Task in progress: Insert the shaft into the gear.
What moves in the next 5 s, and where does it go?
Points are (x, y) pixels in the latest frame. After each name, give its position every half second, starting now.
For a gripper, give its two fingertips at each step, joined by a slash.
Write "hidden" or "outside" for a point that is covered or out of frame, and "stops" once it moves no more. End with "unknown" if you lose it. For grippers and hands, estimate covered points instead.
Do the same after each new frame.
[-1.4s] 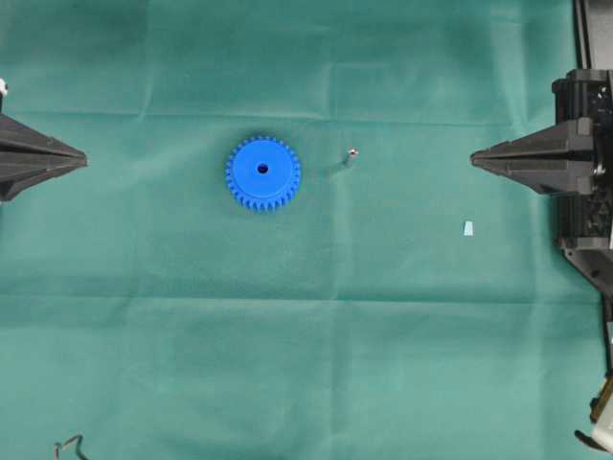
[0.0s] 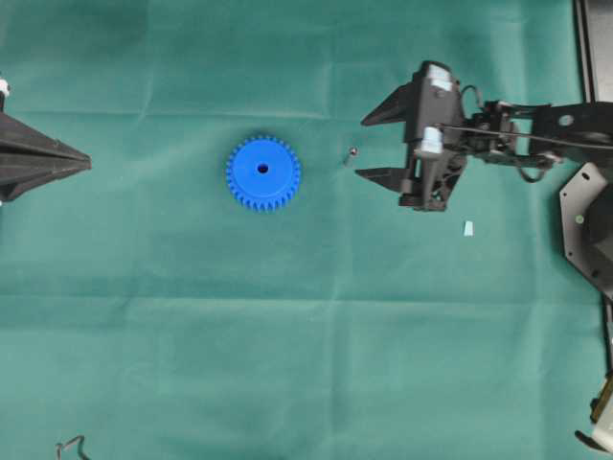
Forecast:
small metal shaft: (351, 157) (351, 157) (351, 155) (349, 146) (334, 141) (300, 144) (267, 146) (261, 157) (260, 161) (262, 166) (262, 168)
robot's right gripper: (360, 175)/(372, 121) (352, 178)/(366, 128) (355, 163)/(361, 141) (354, 156)/(356, 147) (363, 139)/(366, 129) (352, 142)/(355, 131) (274, 150)/(276, 138) (265, 158)/(267, 147) (263, 166)/(265, 155) (267, 168)/(269, 157) (267, 172)/(269, 162)

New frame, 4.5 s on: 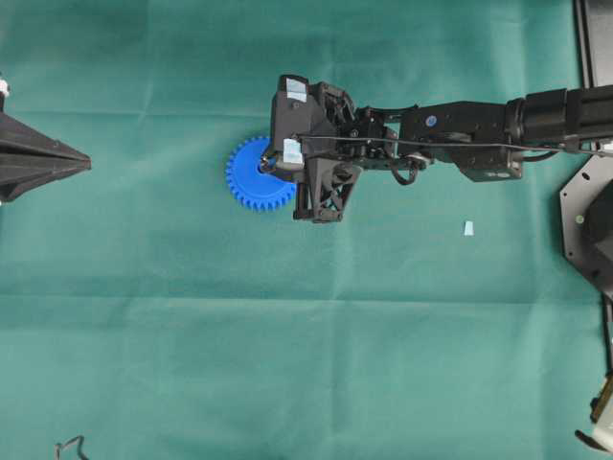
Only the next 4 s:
robot's right gripper: (267, 168)/(269, 157) (267, 172)/(269, 162) (267, 172)/(269, 162) (263, 189)/(273, 144) (265, 191)/(276, 140) (272, 168)/(284, 111) (339, 162)/(349, 100) (411, 166)/(419, 102) (420, 169)/(427, 105)

